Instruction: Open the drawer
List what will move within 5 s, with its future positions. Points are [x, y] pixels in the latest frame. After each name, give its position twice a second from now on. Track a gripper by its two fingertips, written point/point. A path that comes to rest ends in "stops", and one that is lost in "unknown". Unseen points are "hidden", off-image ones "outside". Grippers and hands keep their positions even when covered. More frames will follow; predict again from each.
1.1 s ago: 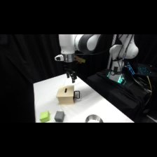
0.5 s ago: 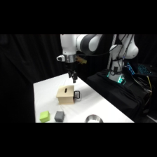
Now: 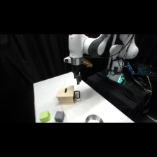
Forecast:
wooden drawer with red front and black handle: [68, 95] [68, 95] [68, 95] [68, 95] [69, 95] [70, 95] [71, 94] [74, 95] [79, 95] [83, 95] [86, 95]
gripper: [75, 78]/[78, 83] [76, 81]/[78, 87] [76, 83]/[77, 89] [77, 85]/[78, 92] [77, 87]/[78, 94] [77, 90]/[78, 96] [78, 90]/[79, 97] [82, 91]/[84, 97] [87, 90]/[89, 97] [89, 90]/[92, 97] [91, 90]/[94, 96]

